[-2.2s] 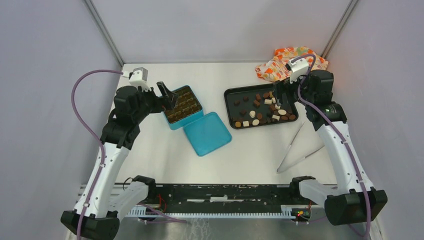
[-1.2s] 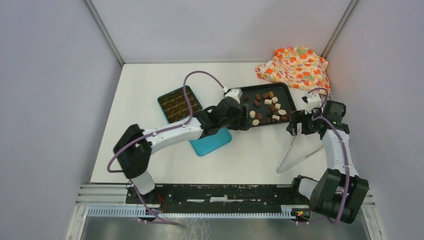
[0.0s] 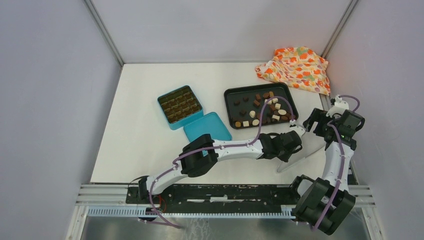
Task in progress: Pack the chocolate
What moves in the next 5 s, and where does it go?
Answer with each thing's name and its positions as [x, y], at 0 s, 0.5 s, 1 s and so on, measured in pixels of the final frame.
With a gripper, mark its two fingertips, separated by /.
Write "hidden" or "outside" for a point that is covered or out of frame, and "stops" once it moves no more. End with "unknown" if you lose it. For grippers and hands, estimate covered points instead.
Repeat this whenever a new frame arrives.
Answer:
metal tongs with white handle: [299, 149] [296, 147] [287, 143] [264, 120] [249, 98] [258, 86] [263, 88] [259, 94] [254, 100] [248, 104] [240, 106]
robot's left gripper: [285, 153]/[289, 156] [284, 154]/[284, 154] [269, 151]/[269, 151] [251, 131]/[251, 131] [244, 113]/[244, 113] [256, 106]/[256, 106] [260, 107]/[260, 107] [236, 112]/[247, 114] [240, 110]/[246, 126] [254, 113]/[256, 122] [252, 113]/[252, 113]
robot's right gripper: [304, 123]/[321, 126] [305, 122]/[321, 126] [299, 112]/[314, 111] [283, 102]/[293, 92] [268, 110]/[274, 101] [259, 105]/[262, 104] [258, 95]/[258, 95] [257, 97]/[257, 97] [247, 108]/[247, 108] [245, 112]/[245, 112] [247, 114]/[247, 106]

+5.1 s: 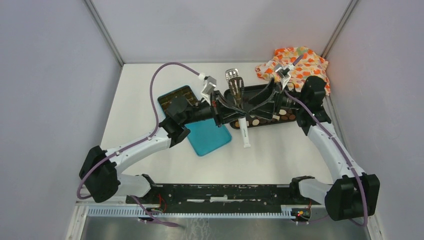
metal tongs with white handle: [239, 106] [231, 96] [235, 92] [238, 91] [241, 90] [242, 90] [244, 93] [246, 94] stops
robot's left gripper: [248, 112]/[248, 112] [234, 102]/[234, 102] [239, 100]/[239, 100] [244, 97]/[244, 97] [246, 93]/[246, 93] [246, 92]/[246, 92] [244, 85]/[245, 90] [225, 78]/[230, 84] [205, 91]/[215, 94] [227, 96]/[236, 99] [242, 90]/[246, 94]
robot's right gripper: [248, 112]/[249, 101] [250, 124]/[251, 103] [244, 117]/[248, 102] [239, 117]/[241, 104] [237, 113]/[240, 101] [237, 112]/[239, 103] [238, 113]/[238, 108] [241, 111]/[241, 107] [244, 110]/[245, 106] stops

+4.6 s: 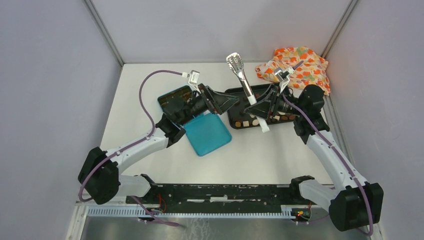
robot's left gripper: [232, 95]/[240, 97] [245, 88]/[248, 93] [251, 86]/[253, 87] [253, 88]/[254, 88] [253, 87]/[253, 87] [252, 86]/[254, 86] [251, 86]/[252, 86] [248, 85]/[249, 85] [248, 84]/[248, 84] [237, 84]/[241, 85] [210, 92]/[223, 93]

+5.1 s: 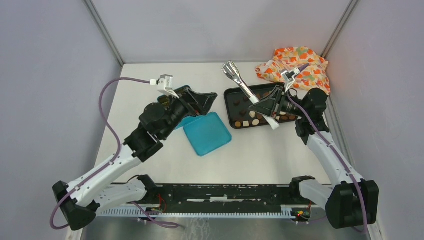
metal tongs with white handle: [250, 95] [253, 99] [264, 106] [274, 112] [277, 113] [265, 106] [241, 93] [218, 94] [213, 92] [211, 95] [210, 95]
brown square chocolate: hidden hidden hidden [256, 103] [256, 103] [241, 97] [212, 83] [192, 87] [187, 85] [187, 89] [187, 89]
robot's left gripper: [202, 93]/[216, 93] [185, 102]/[203, 101] [182, 110]/[200, 107] [184, 110]/[203, 109] [186, 109]/[204, 108] [185, 109]/[204, 108] [174, 96]/[194, 93] [168, 91]/[188, 86] [167, 92]/[187, 87] [166, 94]/[186, 89] [166, 95]/[185, 90]
robot's right gripper: [249, 107]/[249, 105] [252, 110]/[254, 108] [266, 110]/[271, 106] [278, 118]/[283, 114] [278, 121]/[282, 118] [276, 118]/[280, 115] [248, 102]/[250, 98] [221, 101]/[223, 98] [216, 100]/[218, 96] stops

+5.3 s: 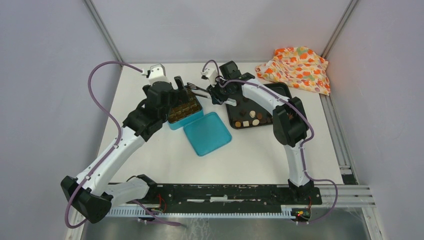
metal tongs with white handle: [210, 95] [221, 92] [250, 96] [269, 108] [270, 107] [268, 106] [265, 103] [256, 99] [234, 98] [211, 96] [205, 97]
dark chocolate piece: [246, 99] [246, 99] hidden [246, 99] [246, 99] [246, 98] [243, 94] [237, 90] hidden hidden hidden
robot's left gripper: [165, 95]/[185, 90] [166, 93]/[186, 87] [182, 92]/[200, 88] [185, 97]/[203, 93] [185, 97]/[202, 93] [185, 97]/[202, 93] [185, 97]/[202, 93] [180, 98]/[198, 93] [173, 97]/[192, 92] stops
robot's right gripper: [213, 102]/[216, 98] [215, 100]/[217, 97] [254, 104]/[257, 101] [271, 115]/[275, 112] [270, 116]/[274, 112] [268, 113]/[272, 109] [267, 112]/[271, 109] [258, 105]/[261, 102] [218, 103]/[220, 99] [207, 102]/[209, 98] [207, 104]/[209, 100]

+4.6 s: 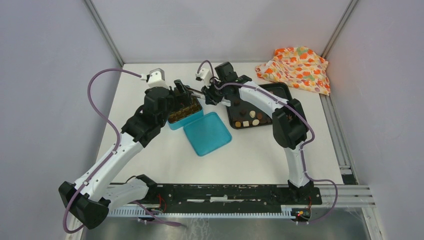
metal tongs with white handle: [205, 96] [205, 97] [204, 98] [206, 97] [218, 89] [241, 90] [268, 100] [277, 105] [277, 108] [277, 110] [278, 113]
robot's left gripper: [171, 97]/[189, 92] [171, 97]/[189, 92] [171, 97]/[189, 92] [171, 97]/[190, 92] [173, 93]/[192, 88] [181, 90]/[199, 88] [185, 106]/[202, 110] [179, 110]/[197, 117] stops
robot's right gripper: [207, 102]/[209, 98] [206, 104]/[209, 100] [206, 105]/[208, 101] [206, 105]/[208, 100] [212, 96]/[214, 92] [240, 103]/[242, 99] [273, 112]/[277, 109] [277, 116]/[281, 112] [278, 117]/[282, 114] stops

